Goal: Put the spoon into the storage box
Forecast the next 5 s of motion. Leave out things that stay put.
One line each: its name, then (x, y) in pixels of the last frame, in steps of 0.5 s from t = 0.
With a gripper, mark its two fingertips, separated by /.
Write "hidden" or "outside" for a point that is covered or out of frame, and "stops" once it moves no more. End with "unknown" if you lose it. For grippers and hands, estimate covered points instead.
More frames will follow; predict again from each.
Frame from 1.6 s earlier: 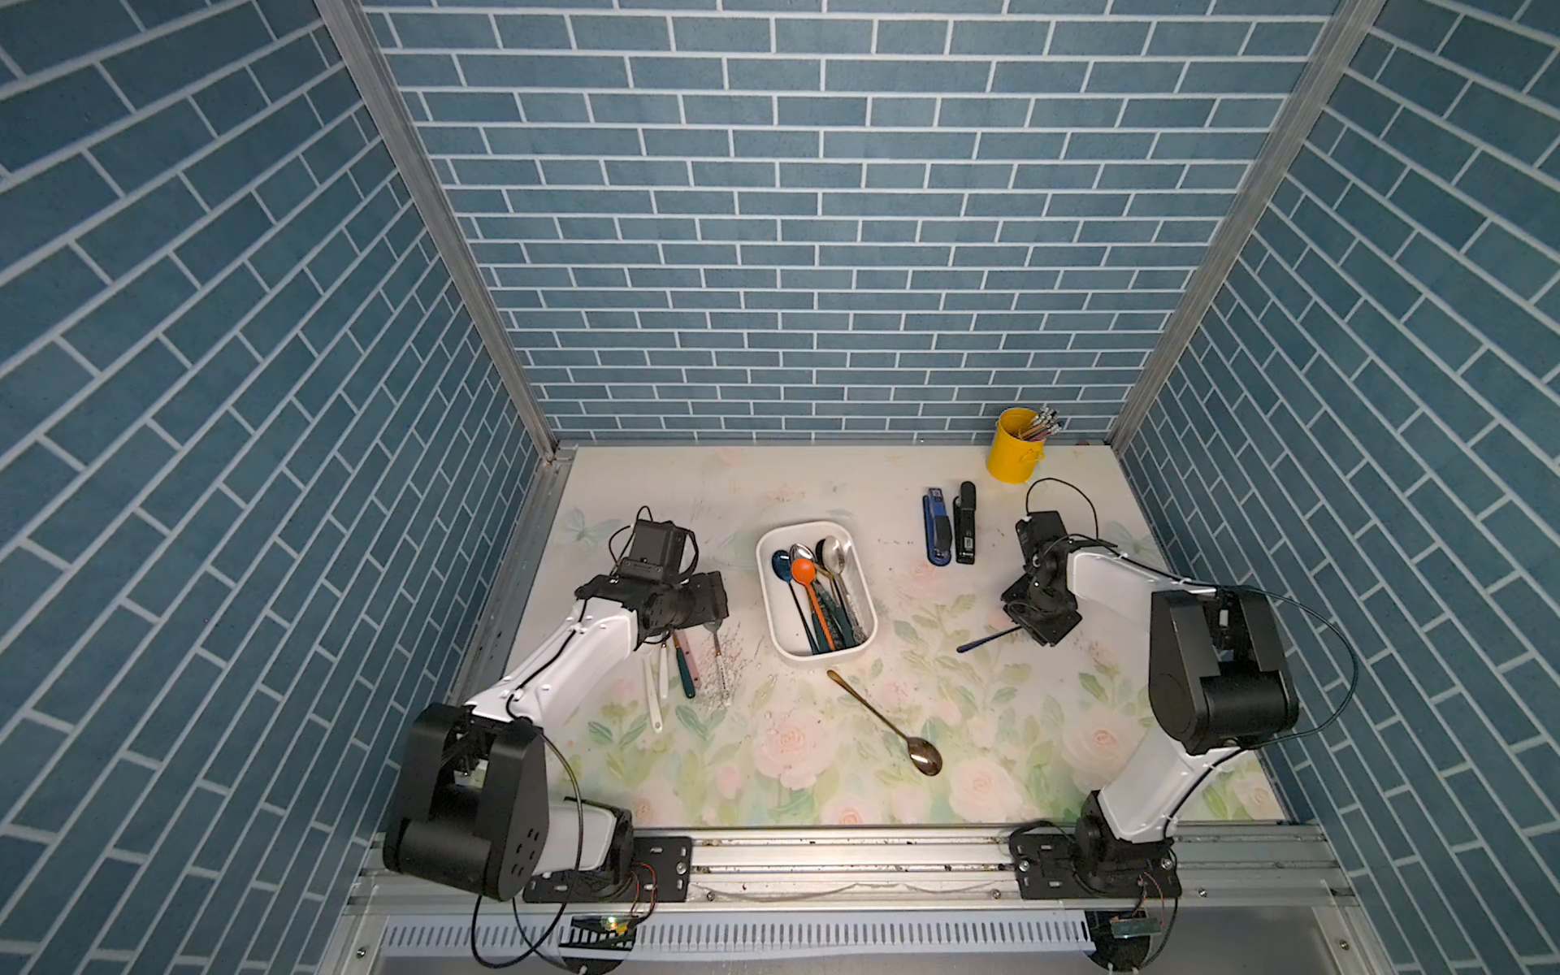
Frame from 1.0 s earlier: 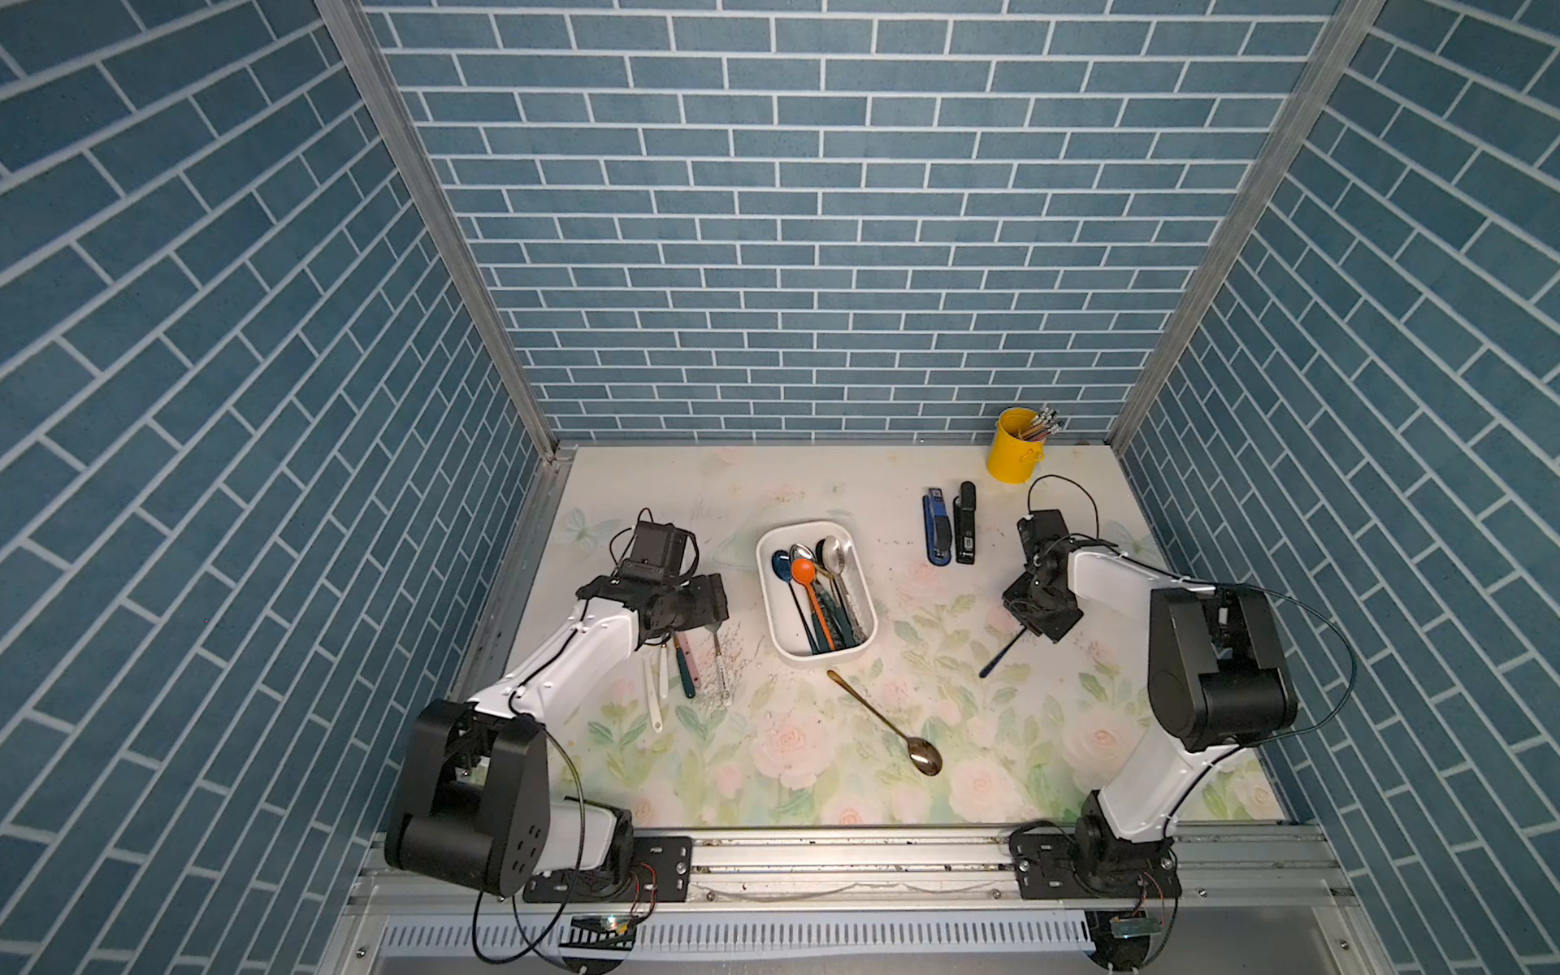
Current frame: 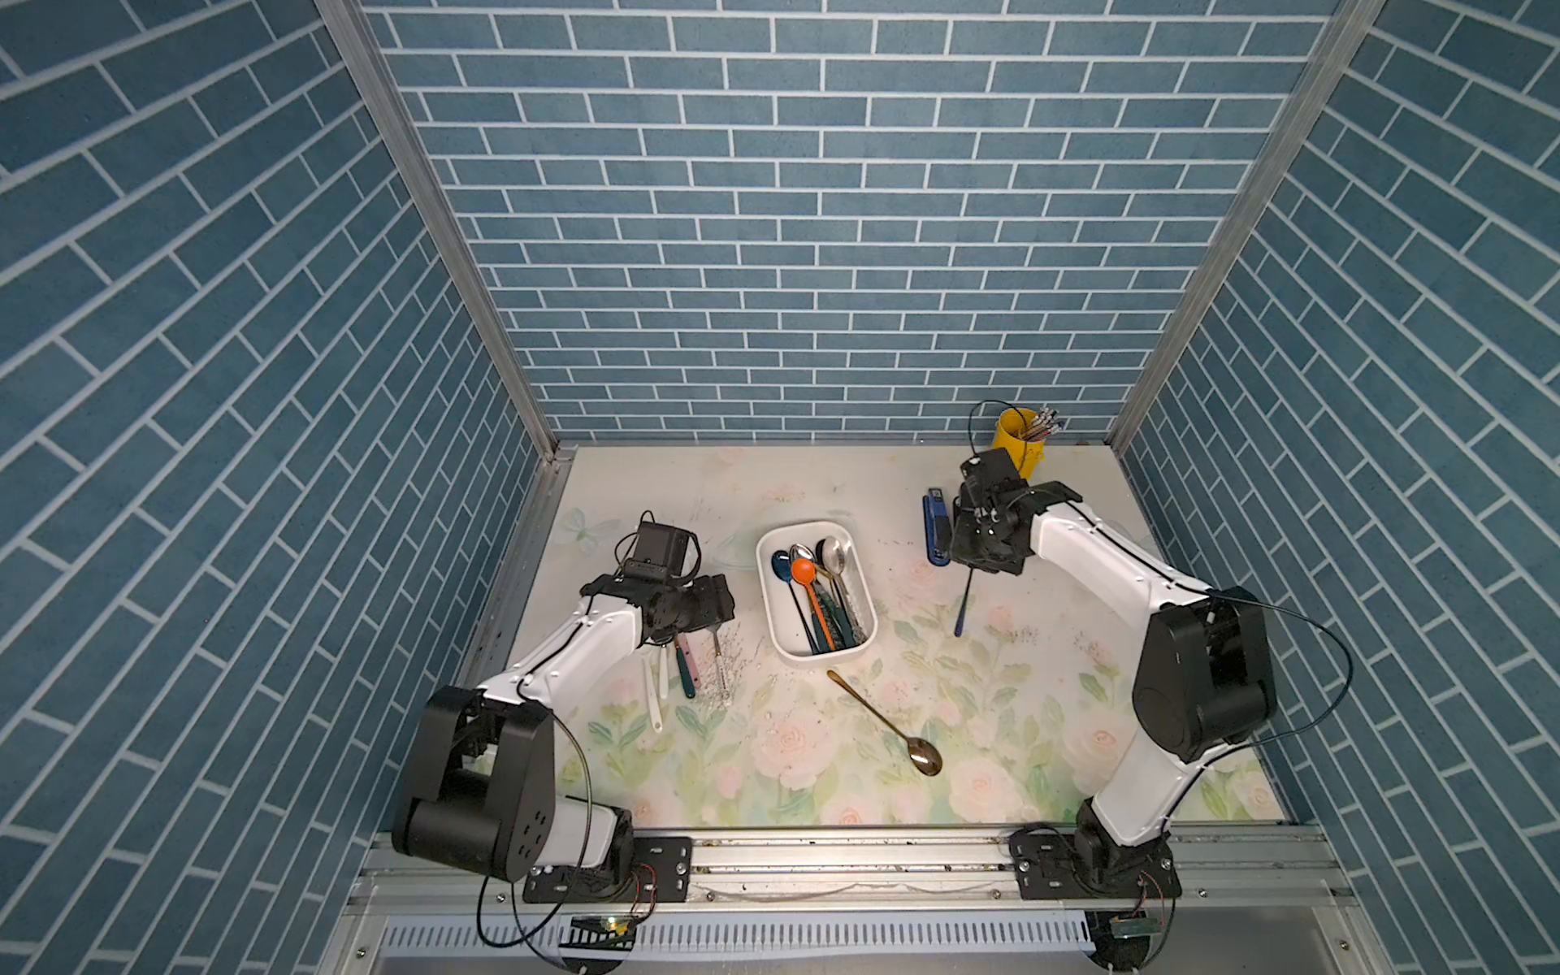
iridescent purple spoon: (968, 583) (899, 587) (843, 590) stops
silver spoon: (717, 646) (717, 646) (717, 646) (717, 646) (717, 646) (717, 646) (717, 645) (720, 639) (723, 634) (742, 619) (773, 597)
robot's left gripper: (687, 617)/(732, 603) (678, 646)/(722, 628) (677, 647)/(722, 628) (676, 655)/(720, 637) (685, 662)/(729, 646) (701, 667)/(739, 653) (710, 672)/(736, 663) (712, 672)/(721, 670) (715, 666)/(724, 663) (738, 604)/(747, 602) (776, 603)/(784, 601)
robot's right gripper: (971, 557)/(973, 558) (858, 541)/(860, 540) (829, 569)/(831, 569) (831, 582)/(835, 581) (831, 566)/(844, 564) (885, 566)/(898, 565) (904, 569)/(917, 569) stops

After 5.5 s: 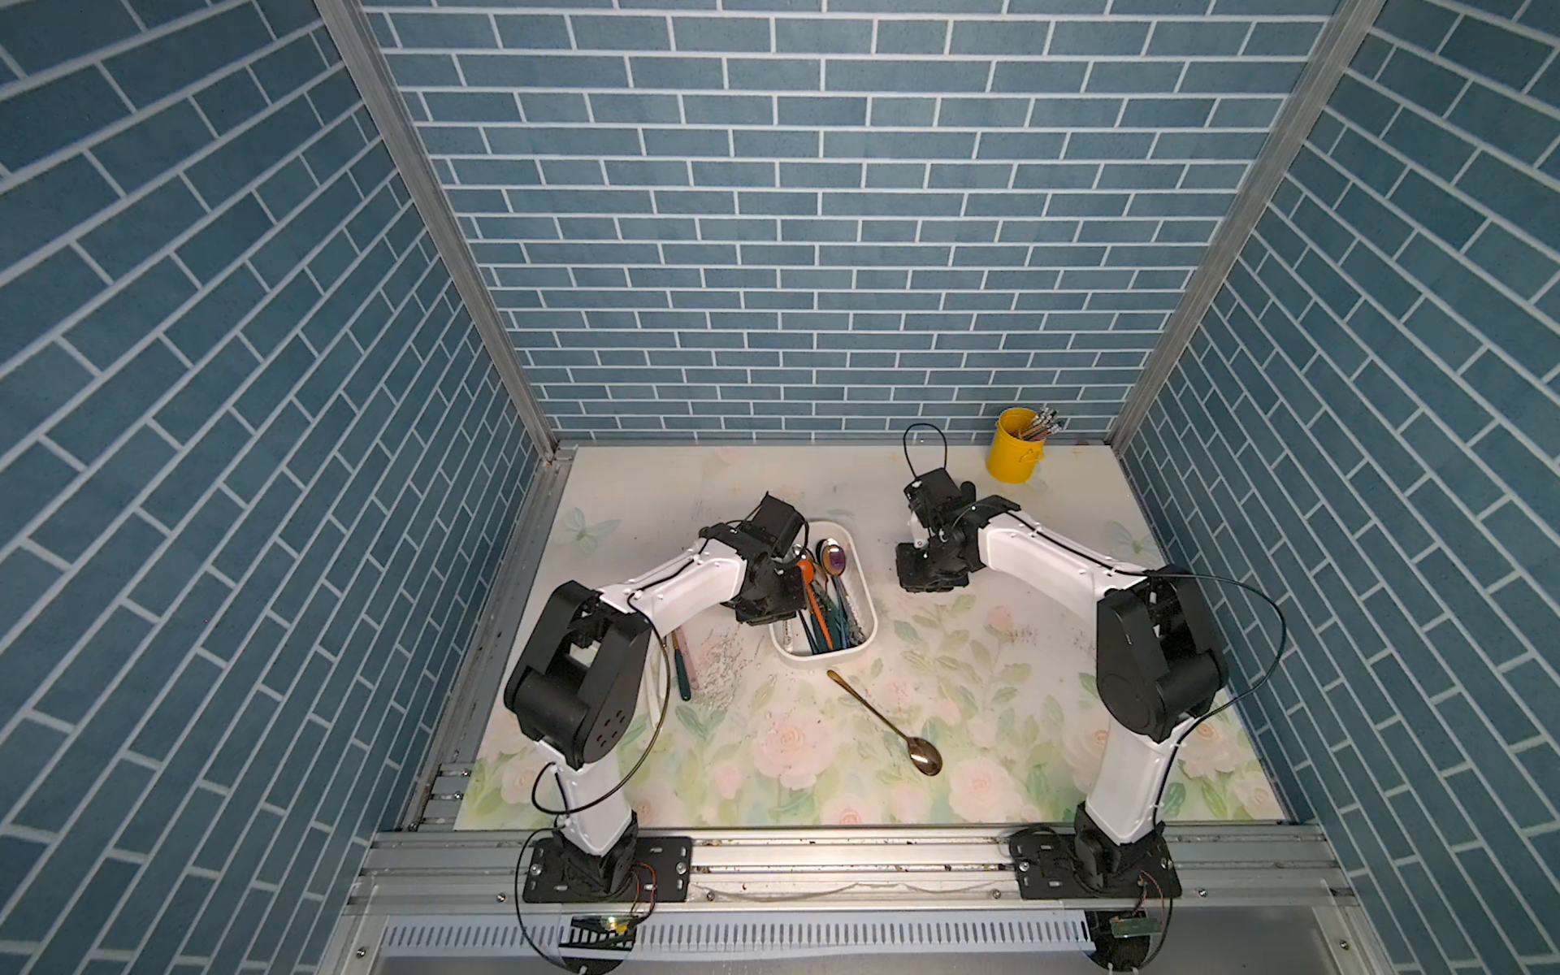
long bronze spoon: (890, 726) (890, 726) (890, 726) (890, 726) (890, 726) (890, 726) (890, 726) (876, 724) (849, 719) (841, 701) (845, 685)
robot's left gripper: (784, 614)/(792, 613) (785, 617)/(805, 612) (766, 585)/(802, 580) (726, 589)/(769, 586) (712, 588)/(757, 587) (710, 588)/(756, 587) (709, 588)/(755, 586) (702, 586)/(750, 586) (697, 591)/(746, 600) (718, 602)/(760, 634) (749, 609)/(774, 658)
robot's right gripper: (904, 583)/(917, 583) (912, 606)/(926, 608) (923, 641)/(938, 654) (901, 665)/(916, 682) (884, 709)/(906, 704) (898, 728)/(916, 716) (889, 735)/(904, 722) (888, 741)/(889, 740) (865, 735)/(867, 733) (847, 714)/(849, 712) (847, 693)/(848, 691)

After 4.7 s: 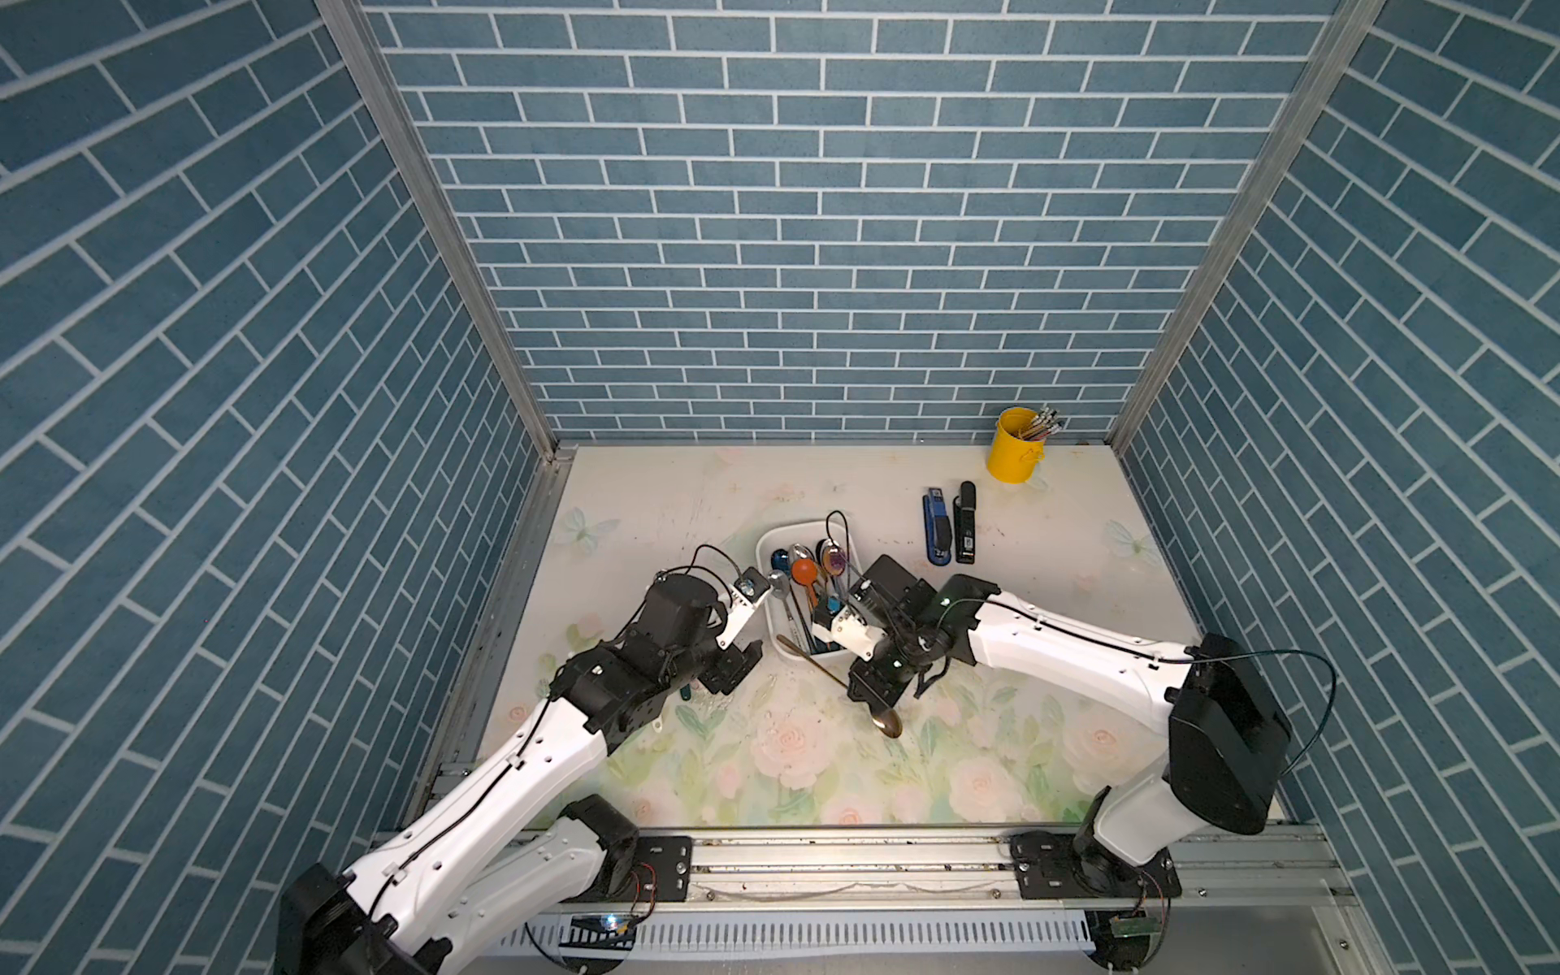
long bronze spoon: (843, 690) (846, 682) (846, 682) (847, 681) (850, 677) (853, 668) (865, 670) (873, 651) (836, 565) (801, 563) (794, 568)
robot's left gripper: (723, 607)/(760, 646) (756, 611)/(775, 660) (774, 616)/(783, 665) (784, 617)/(789, 656) (787, 634)/(789, 648) (785, 648)/(785, 652) (792, 658)/(793, 661) (809, 652)/(810, 656) (809, 608)/(811, 610) (806, 633)/(809, 633) (815, 633)/(818, 632)
robot's right gripper: (852, 697)/(853, 696) (851, 691)/(852, 689) (844, 687)/(846, 686) (850, 690)/(851, 689) (852, 687)/(853, 685) (849, 679)/(852, 674) (849, 615)/(865, 601) (941, 531)/(965, 528) (945, 579)/(967, 580) (945, 594)/(966, 595) (941, 593)/(962, 595)

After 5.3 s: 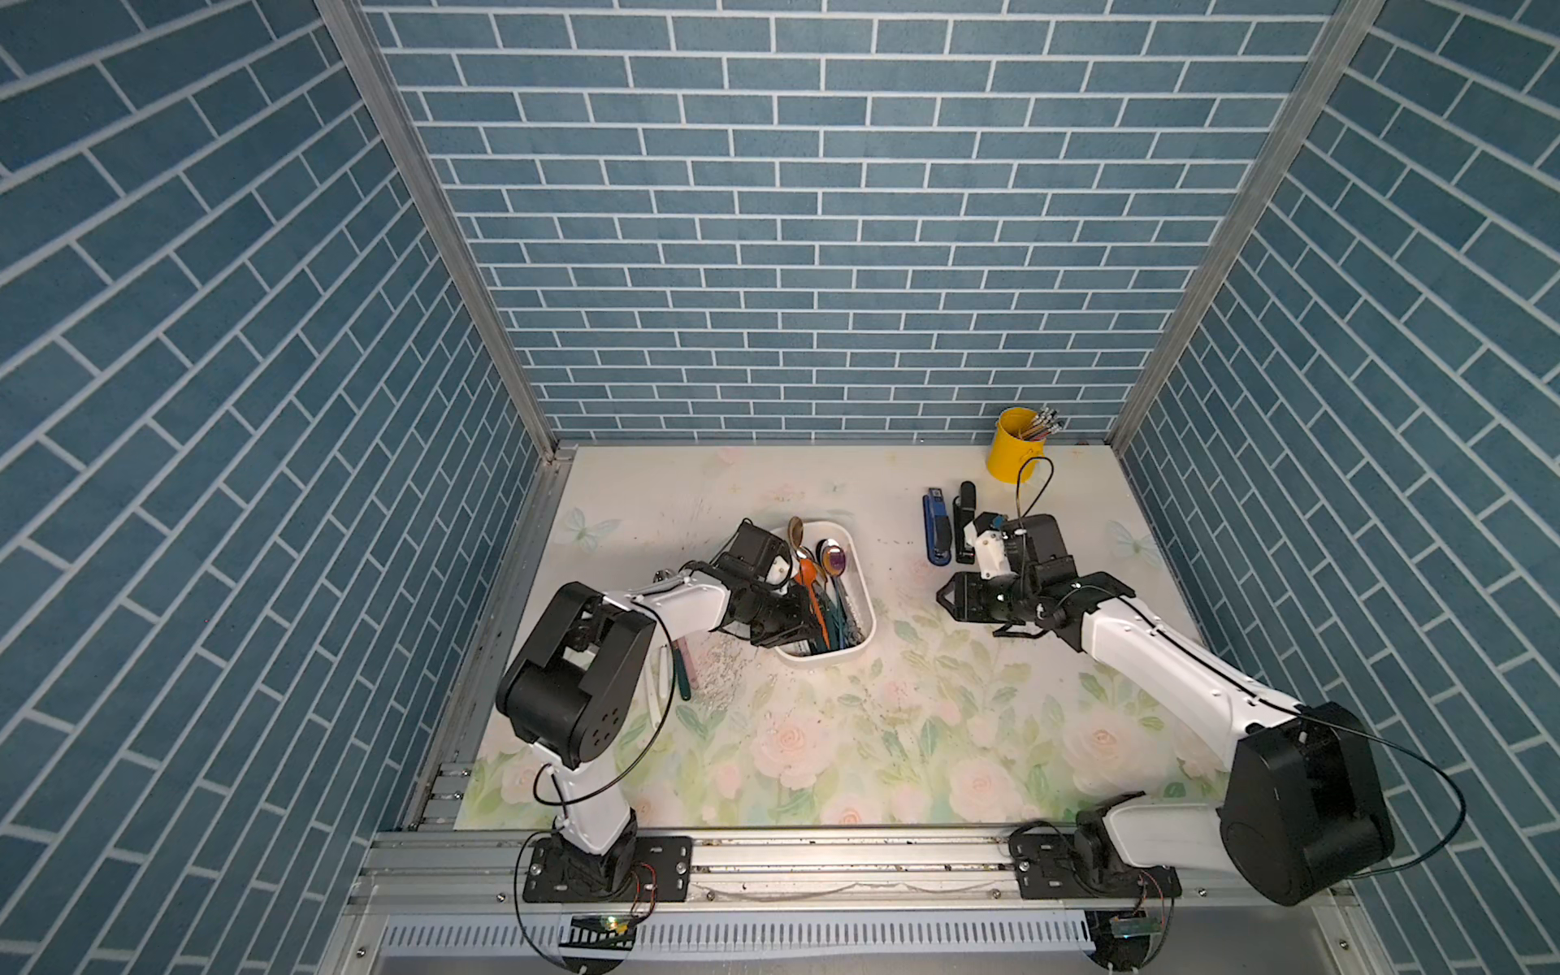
gold spoon with dark green handle: (678, 648) (678, 648) (678, 648) (678, 648) (677, 648) (676, 648) (675, 640) (684, 610) (739, 576) (785, 584) (796, 599)
robot's left gripper: (817, 634)/(822, 632) (812, 636)/(824, 630) (777, 601)/(796, 598) (684, 631)/(702, 626) (674, 675)/(688, 670) (672, 682)/(686, 678) (674, 677)/(684, 674) (682, 631)/(692, 628) (741, 610)/(750, 607) (790, 615)/(799, 613) (791, 632)/(800, 629)
robot's right gripper: (939, 597)/(960, 598) (938, 598)/(959, 599) (935, 599)/(956, 601) (913, 599)/(934, 599) (910, 605)/(931, 604) (909, 606)/(930, 605) (908, 607)/(929, 606) (906, 606)/(926, 605) stops

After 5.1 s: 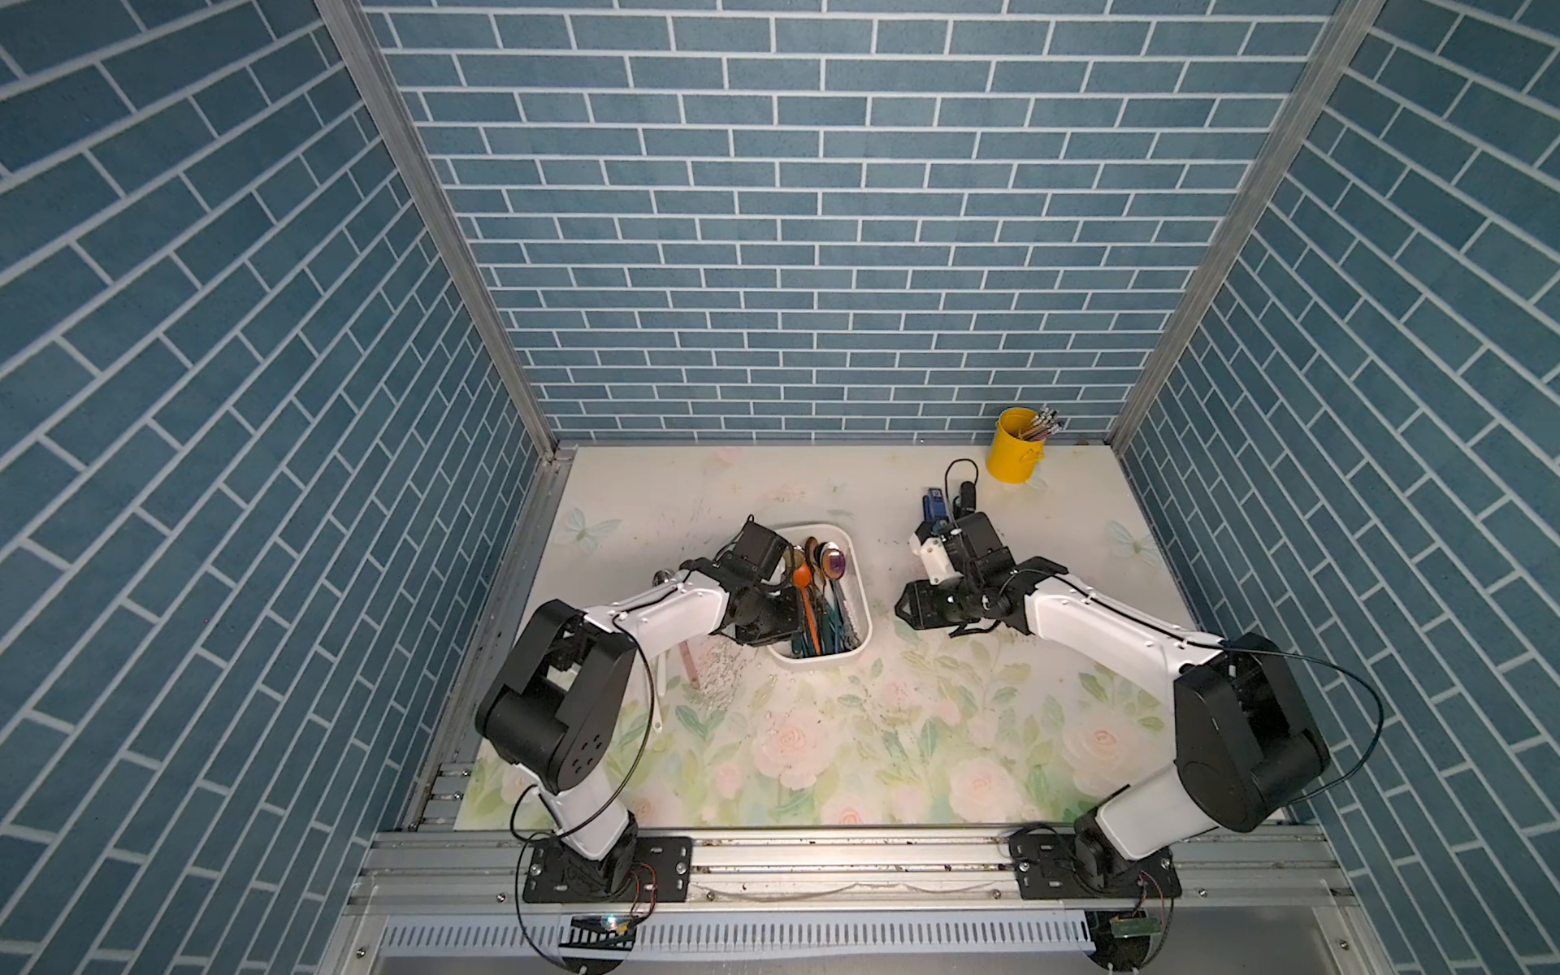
steel spoon with white handle: (663, 636) (663, 636) (663, 636) (663, 636) (663, 636) (663, 632) (665, 617) (736, 600) (788, 590) (789, 600) (786, 604)
robot's left gripper: (792, 632)/(801, 630) (781, 625)/(799, 622) (695, 605)/(717, 598) (659, 637)/(680, 631) (657, 655)/(675, 651) (662, 656)/(669, 654) (667, 631)/(674, 628) (742, 589)/(749, 588) (788, 598)/(795, 596) (789, 619)/(796, 617) (787, 622)/(798, 620)
robot's right gripper: (896, 611)/(916, 609) (895, 614)/(915, 611) (895, 615)/(915, 613) (895, 615)/(915, 613) (895, 616)/(915, 613) (896, 619)/(916, 616) (897, 620)/(916, 617) (883, 621)/(903, 618) (866, 636)/(886, 631) stops

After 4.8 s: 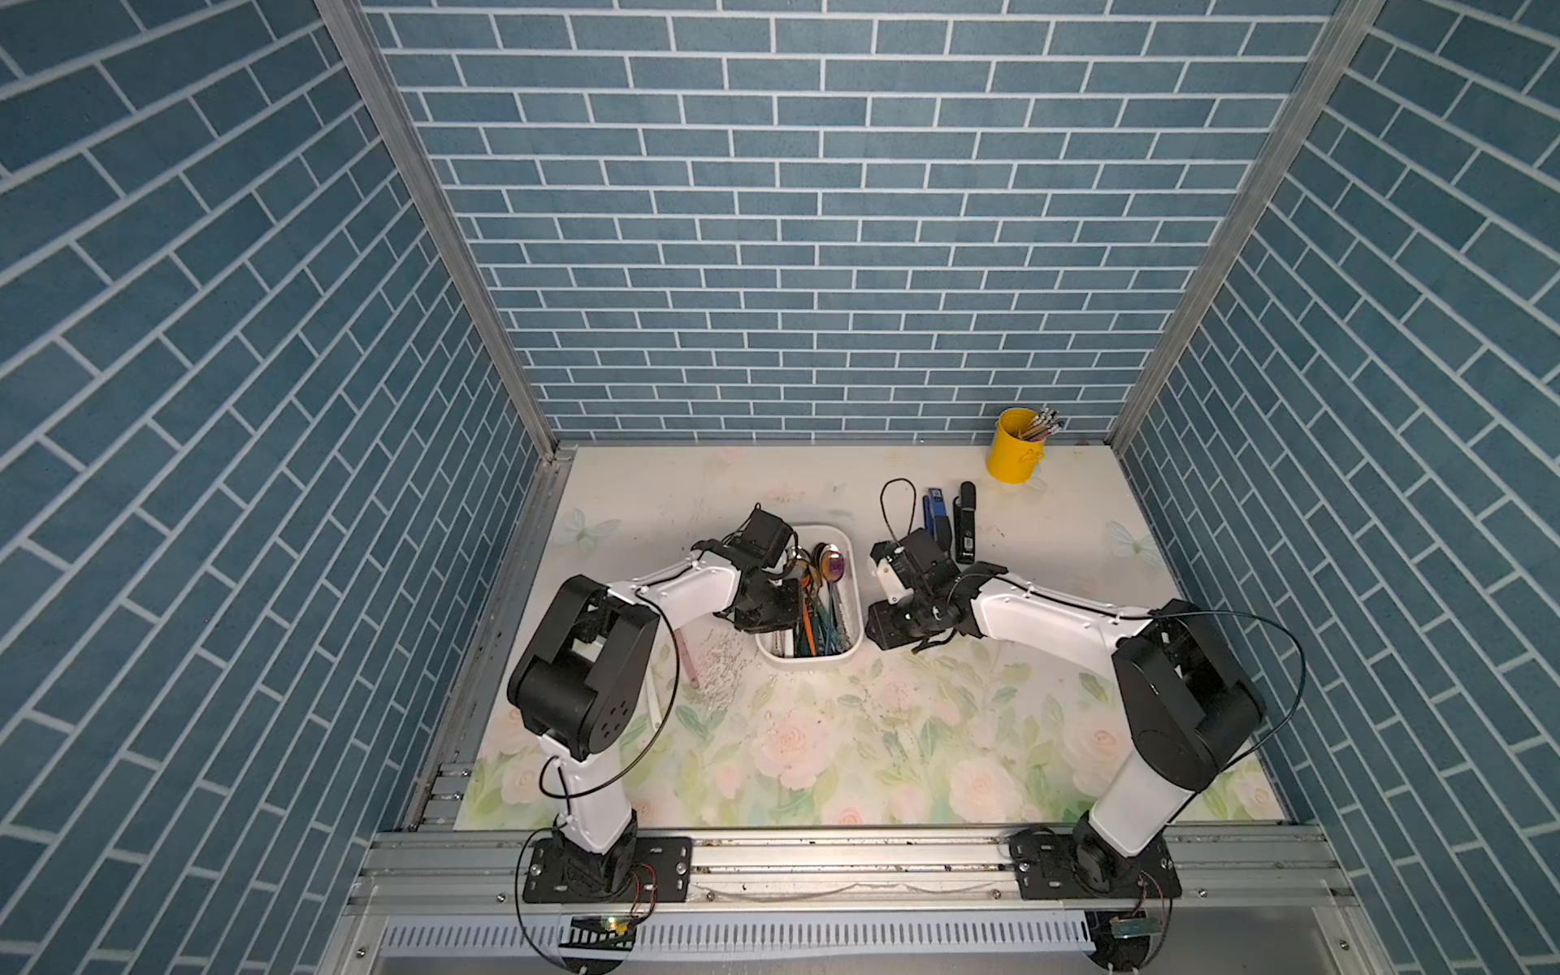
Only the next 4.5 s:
spoon with pink handle: (680, 634) (680, 634) (680, 634) (680, 634) (680, 634) (676, 634) (679, 625) (704, 611) (746, 602) (780, 598)
robot's left gripper: (789, 623)/(795, 622) (784, 607)/(804, 604) (709, 597)/(732, 589) (663, 648)/(686, 637) (665, 656)/(687, 646) (667, 653)/(680, 648) (671, 651)/(679, 648) (705, 587)/(713, 585) (771, 581)/(779, 581) (781, 601)/(789, 601)

